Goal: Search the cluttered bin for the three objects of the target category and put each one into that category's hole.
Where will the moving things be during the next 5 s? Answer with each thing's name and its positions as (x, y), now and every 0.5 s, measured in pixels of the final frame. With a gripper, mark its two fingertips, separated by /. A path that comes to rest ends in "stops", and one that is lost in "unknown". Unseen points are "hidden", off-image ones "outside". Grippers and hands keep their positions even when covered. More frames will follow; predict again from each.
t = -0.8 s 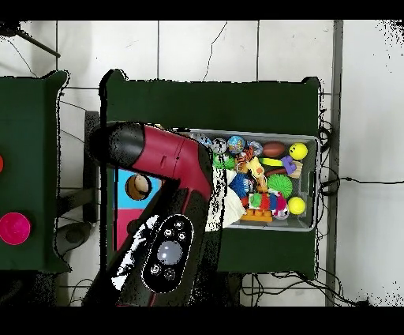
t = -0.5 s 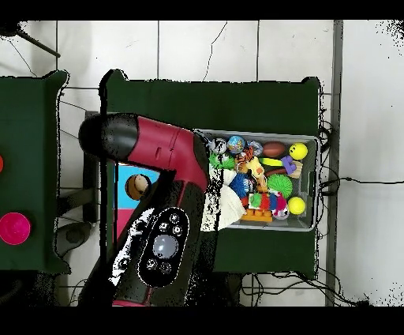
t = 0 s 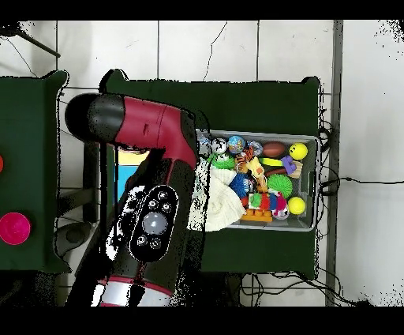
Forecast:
gripper: (143, 132)/(143, 132) (143, 129)/(143, 129) (149, 130)/(149, 130) (149, 130)/(149, 130) (133, 141)/(133, 141) (131, 145)/(131, 145) (144, 147)/(144, 147) (152, 144)/(152, 144) (149, 137)/(149, 137) (149, 138)/(149, 138) (154, 146)/(154, 146)

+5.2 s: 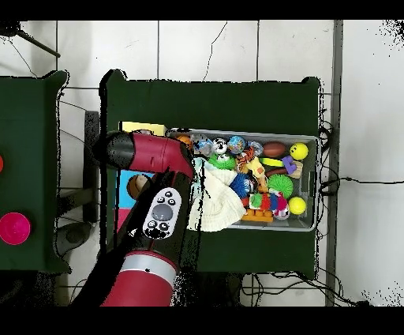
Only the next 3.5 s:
gripper: (154, 146)/(154, 146) (153, 147)/(153, 147) (152, 147)/(152, 147) (158, 150)/(158, 150) (159, 146)/(159, 146) (145, 137)/(145, 137) (130, 141)/(130, 141) (124, 141)/(124, 141)

